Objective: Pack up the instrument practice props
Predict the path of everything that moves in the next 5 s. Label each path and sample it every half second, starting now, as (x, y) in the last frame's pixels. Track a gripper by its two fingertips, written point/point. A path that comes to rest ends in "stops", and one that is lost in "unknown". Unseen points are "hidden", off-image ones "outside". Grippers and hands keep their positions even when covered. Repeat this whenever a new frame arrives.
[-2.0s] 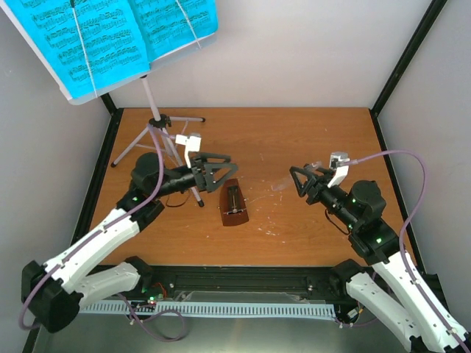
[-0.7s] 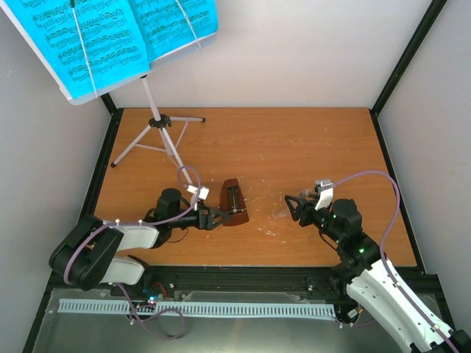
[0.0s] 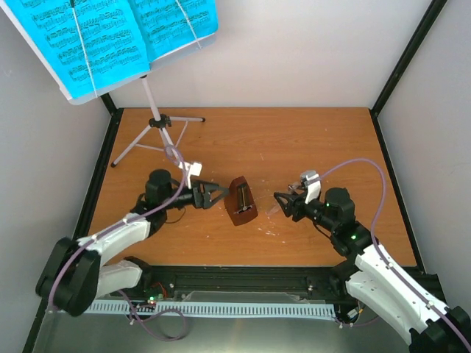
clear plastic metronome cover: (283, 200) (268, 201) (260, 202) (260, 201) (258, 202) (251, 205) (247, 205) stops
robot's left gripper: (218, 185)/(227, 190) (225, 168)/(232, 174) (237, 170)/(241, 173) (242, 174)/(245, 179) stops
robot's right gripper: (276, 194)/(287, 187) (252, 201)/(263, 190) (254, 197)/(267, 187) (256, 196)/(268, 187) (253, 199)/(266, 188) (243, 203)/(257, 193) (239, 201)/(253, 193) (236, 200)/(251, 192) stops

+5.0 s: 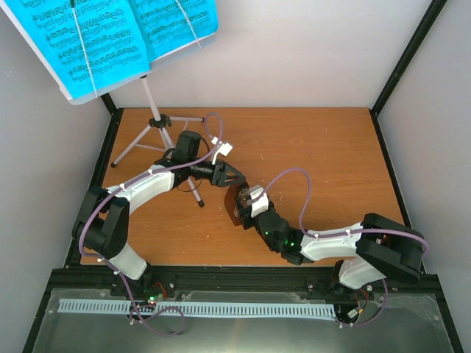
brown wooden metronome: (241, 201) (240, 201) (238, 201) (238, 201) (238, 201) (238, 201) (238, 201) (238, 201) (238, 198) (243, 203) (251, 211)
clear plastic metronome cover: (244, 202) (243, 201) (241, 200) (241, 199) (242, 199) (242, 199) (242, 199) (242, 199) (242, 196) (249, 201) (259, 208)
robot's left gripper: (241, 175)/(245, 179) (239, 173)/(244, 178) (234, 164)/(242, 172) (233, 162)/(242, 171) (228, 156)/(240, 170) (227, 165)/(239, 183) (236, 178)/(246, 195) (235, 179)/(243, 191) (235, 177)/(242, 187) (234, 180)/(247, 189) (240, 191)/(257, 200)
robot's right gripper: (234, 198)/(250, 191) (234, 198)/(249, 190) (232, 196)/(247, 188) (230, 202)/(250, 190) (235, 204)/(260, 188) (274, 184)/(301, 178) (280, 186)/(306, 184) (281, 189)/(306, 188) (284, 189)/(309, 189) (289, 189)/(315, 190) (290, 193)/(315, 195)

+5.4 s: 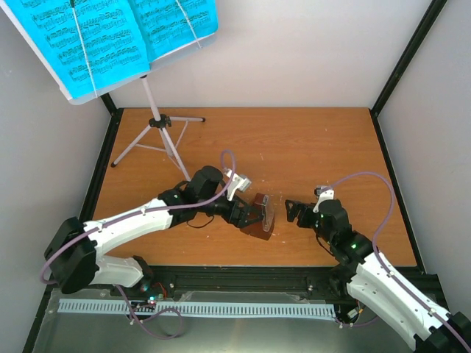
brown wooden metronome: (258, 218) (258, 218) (258, 218) (259, 211) (260, 205) (260, 204) (262, 204) (261, 203) (255, 202) stops
clear plastic metronome cover: (268, 214) (268, 214) (268, 214) (270, 205) (272, 197) (272, 196) (274, 195) (272, 193) (263, 191) stops
robot's left gripper: (249, 207)/(263, 218) (233, 172)/(243, 186) (240, 165)/(246, 183) (242, 167)/(246, 186) (248, 176)/(253, 193) (253, 181)/(263, 198) (260, 188)/(268, 204) (260, 186)/(267, 199) (248, 183)/(253, 193) stops
robot's right gripper: (287, 201)/(311, 204) (276, 225)/(295, 227) (268, 236)/(284, 234) (265, 235)/(282, 230) (272, 212)/(291, 211) (277, 204)/(299, 203) (279, 208)/(301, 207) (276, 209)/(297, 207) (264, 222)/(282, 213) (254, 226)/(274, 214) (252, 225)/(270, 213)

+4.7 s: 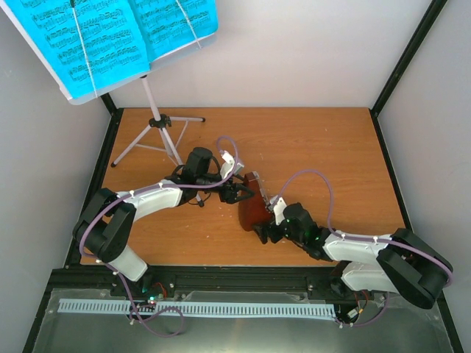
brown wooden metronome: (255, 202) (252, 201) (254, 201) (252, 206) (250, 206) (244, 206) (248, 205) (254, 204) (254, 204) (261, 197) (285, 178)
clear plastic metronome cover: (263, 191) (261, 189) (263, 190) (263, 199) (260, 199) (252, 201) (256, 202) (260, 202) (260, 202) (266, 196) (287, 176)
robot's left gripper: (248, 183)/(253, 193) (247, 182)/(252, 192) (248, 182)/(254, 194) (241, 183)/(252, 203) (233, 192)/(244, 197) (226, 190)/(235, 187) (235, 190)/(242, 188) (231, 171)/(243, 172) (169, 148)/(187, 146) (156, 152)/(179, 150) (154, 152)/(177, 150)
robot's right gripper: (252, 226)/(271, 212) (255, 223)/(270, 213) (257, 222)/(275, 211) (274, 203)/(298, 200) (275, 207)/(294, 208) (257, 217)/(271, 211) (260, 204)/(279, 191) (258, 196)/(279, 181) (249, 197)/(266, 181) (253, 189)/(265, 180) (283, 161)/(299, 160)

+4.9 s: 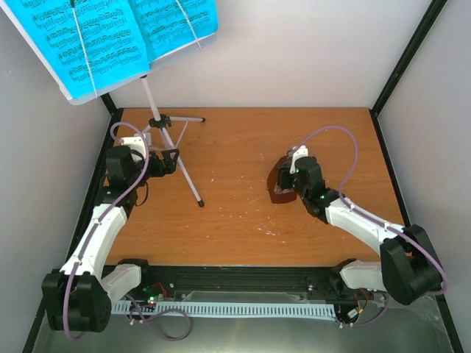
brown wooden metronome: (283, 180) (300, 162) stops
clear plastic metronome cover: (285, 178) (303, 159) stops
white tripod music stand: (140, 81) (140, 81) (140, 81) (140, 81) (148, 83) (173, 89) (197, 93) (197, 93) (198, 94) (202, 97) (214, 98)
blue sheet music page: (82, 37) (82, 37) (82, 37) (82, 37) (90, 37) (117, 38) (144, 38) (144, 38) (145, 38) (148, 39) (162, 37)
blue sheet music page: (174, 16) (174, 16) (174, 16) (174, 16) (184, 19) (213, 27) (240, 34) (241, 34) (241, 35) (243, 40) (252, 44)
robot's left gripper: (154, 153)/(177, 151) (157, 154)/(178, 149) (167, 149)/(179, 144) (171, 149)/(180, 146) (180, 146)/(182, 146) (205, 160)/(207, 160) (213, 163)/(220, 167) (202, 151)/(215, 154) (205, 150)/(211, 151) (205, 155)/(208, 155) (220, 156)/(222, 157)
robot's right gripper: (277, 167)/(293, 164) (295, 148)/(320, 151) (299, 141)/(326, 143) (298, 147)/(324, 150) (300, 147)/(326, 151) (303, 146)/(330, 149) (291, 153)/(315, 149) (287, 157)/(310, 152) (289, 160)/(312, 153) (291, 163)/(315, 156) (292, 165)/(316, 158)

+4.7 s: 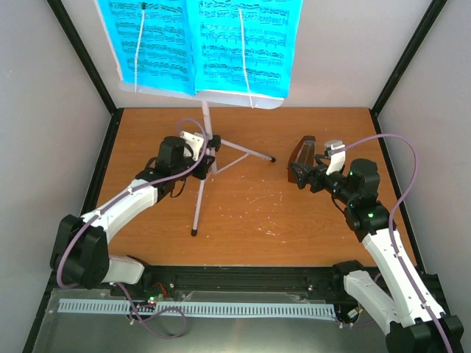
white tripod music stand: (205, 99) (219, 97) stops
blue sheet music page: (149, 40) (168, 35) stops
blue sheet music page: (244, 43) (256, 44) stops
robot's left gripper: (211, 158)/(214, 159) (213, 151)/(228, 160) (192, 136)/(214, 148) (196, 137)/(210, 149) (200, 138)/(210, 151) (201, 137)/(210, 151) (202, 137)/(209, 151) (202, 137)/(209, 151) (201, 117)/(207, 136) (222, 71)/(227, 89) (245, 54)/(250, 65)
robot's right gripper: (291, 164)/(315, 156) (294, 164)/(318, 159) (313, 131)/(338, 135) (323, 98)/(332, 93) (292, 93)/(297, 89) (296, 87)/(303, 83) (294, 86)/(299, 83) (287, 82)/(292, 79) (278, 65)/(285, 61) (273, 42)/(280, 38) (276, 36)/(277, 36)

